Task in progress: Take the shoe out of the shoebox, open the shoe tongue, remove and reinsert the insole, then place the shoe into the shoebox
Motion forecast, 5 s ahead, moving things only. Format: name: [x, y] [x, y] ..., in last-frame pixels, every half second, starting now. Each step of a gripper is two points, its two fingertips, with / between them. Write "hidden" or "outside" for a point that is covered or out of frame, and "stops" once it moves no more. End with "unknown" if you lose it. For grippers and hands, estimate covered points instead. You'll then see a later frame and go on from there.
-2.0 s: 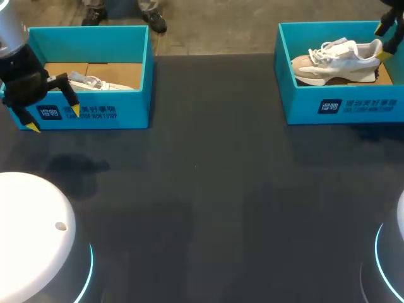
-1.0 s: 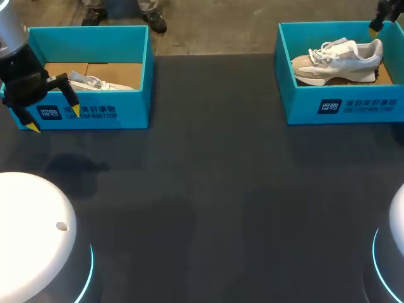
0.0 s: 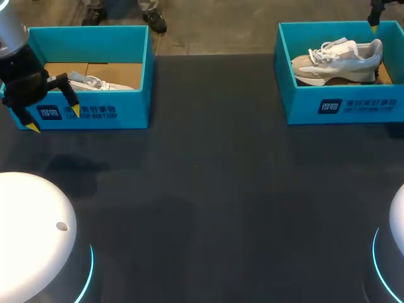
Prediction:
white and beige sneaker: [338, 63] [338, 63] [338, 63] [338, 63] [338, 63] [338, 63] [339, 62] [339, 60] [340, 58] [344, 42] [350, 23]
robot's right gripper: [375, 31]/outside [372, 32]/[402, 27] [366, 39]/[396, 36] [376, 44]/[390, 43] [372, 52]/[386, 51] [370, 56]/[386, 55] [366, 60]/[388, 60] [370, 65]/[382, 65] [376, 63]/[381, 63] [390, 45]/[396, 44] [397, 23]/[403, 23]

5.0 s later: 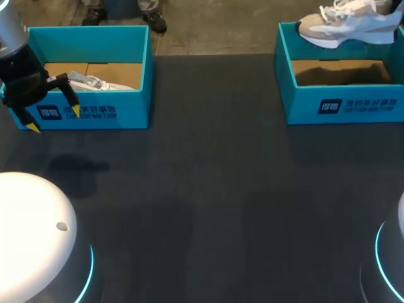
white and beige sneaker: [350, 23] [349, 13] [348, 12] [340, 19] [326, 34] [310, 52] [292, 80] [270, 112] [248, 145] [231, 169] [212, 185]
robot's right gripper: [397, 23]/[403, 23] [401, 10]/outside [401, 10]/outside [397, 13]/[403, 12] [379, 32]/[386, 31] [367, 50]/[374, 49] [351, 77]/[359, 76] [332, 107]/[340, 107] [311, 138]/[319, 137] [294, 158]/[301, 157] [270, 173]/[277, 172]

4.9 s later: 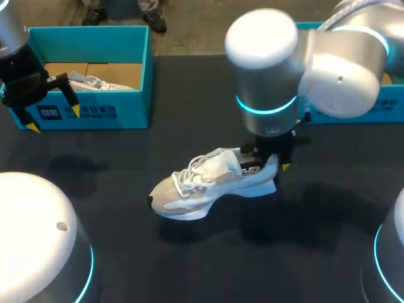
white and beige sneaker: [214, 183] [203, 191] [201, 194] stops
robot's right gripper: [274, 169]/[281, 168] [259, 180]/[265, 180] [256, 187]/[262, 187] [242, 182]/[268, 180] [232, 177]/[264, 163] [243, 181]/[265, 154] [250, 184]/[261, 154] [255, 192]/[261, 160] [282, 184]/[285, 152] [299, 190]/[298, 159] [296, 198]/[292, 167]

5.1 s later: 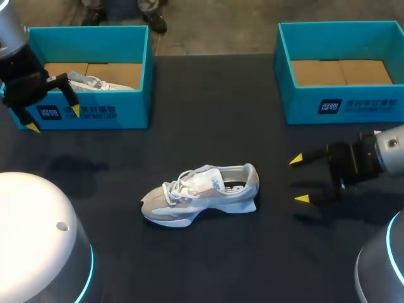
white and beige sneaker: [201, 196] [201, 196] [201, 196] [201, 196] [201, 196] [201, 196] [201, 196] [200, 194] [205, 189] stops
robot's right gripper: [296, 198]/[292, 167] [295, 198]/[291, 167] [294, 198]/[290, 167] [276, 196]/[273, 166] [258, 197]/[255, 168] [244, 202]/[240, 174] [239, 207]/[236, 179] [237, 204]/[235, 180] [241, 203]/[243, 178] stops

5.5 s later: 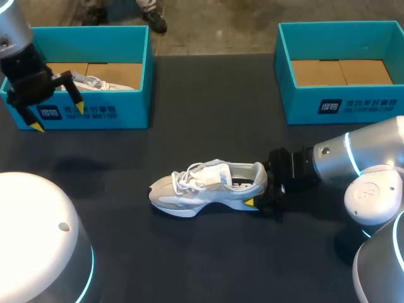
robot's left gripper: [79, 113]/[45, 129] [99, 105]/[73, 130] [130, 105]/[121, 135] [168, 116]/[175, 144] [199, 139]/[211, 167] [198, 140]/[210, 168] [194, 139]/[209, 166] [185, 153]/[213, 172] [187, 160]/[219, 174] [196, 167]/[231, 174] [200, 173]/[235, 178]

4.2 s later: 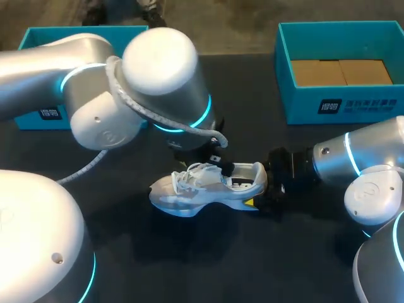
robot's left gripper: [190, 163]/[224, 174] [198, 169]/[234, 176] [199, 174]/[233, 179] [196, 173]/[229, 179] [195, 177]/[228, 182] [193, 176]/[221, 179] [206, 173]/[209, 174] [187, 169]/[189, 169] [165, 178]/[167, 178] [158, 187]/[171, 189] [156, 176]/[187, 184]

